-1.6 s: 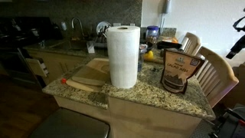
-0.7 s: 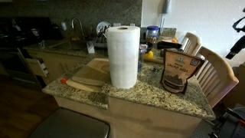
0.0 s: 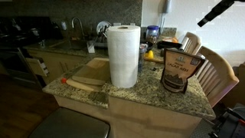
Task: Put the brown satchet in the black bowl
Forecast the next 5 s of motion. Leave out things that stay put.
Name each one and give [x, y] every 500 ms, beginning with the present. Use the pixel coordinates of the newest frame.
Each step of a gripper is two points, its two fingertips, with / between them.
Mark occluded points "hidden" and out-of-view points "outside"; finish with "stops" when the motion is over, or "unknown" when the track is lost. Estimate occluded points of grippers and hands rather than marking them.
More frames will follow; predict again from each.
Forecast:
brown cacao nibs sachet: [180, 70] [180, 70] [180, 70] [180, 70] [180, 70] [180, 70] [180, 70] [180, 68] [181, 55] [188, 20] [204, 5]
gripper: [209, 17]/[200, 25] [205, 15]/[197, 22] [200, 2]/[198, 5] [191, 31]/[188, 37] [188, 36]/[185, 43] [183, 58]/[180, 66] [182, 58]/[180, 66] [180, 61]/[179, 64] [176, 50]/[176, 51] [191, 6]/[191, 7] outside

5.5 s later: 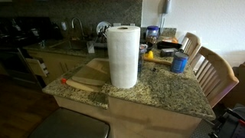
brown cacao nibs sachet: hidden [193, 2] [199, 1] [190, 5] [186, 16] [187, 25] [192, 20] [191, 13] [177, 12] [162, 15] [170, 23]
gripper: outside outside outside outside [188, 9]/[188, 9] [188, 21]/[188, 21] [196, 8]/[196, 8] [197, 4]/[197, 5] outside [163, 8]/[163, 8] [173, 16]/[172, 16]

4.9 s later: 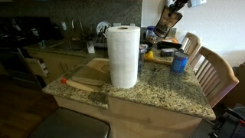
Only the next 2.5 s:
brown cacao nibs sachet: [167, 23] [177, 24] [179, 21] [178, 24] [171, 43] [171, 43]
gripper: [169, 15]/[169, 15] [179, 17]/[179, 17] [181, 15]/[181, 15] [181, 14]/[181, 14] [185, 9]/[180, 12] [185, 1]/[176, 6]

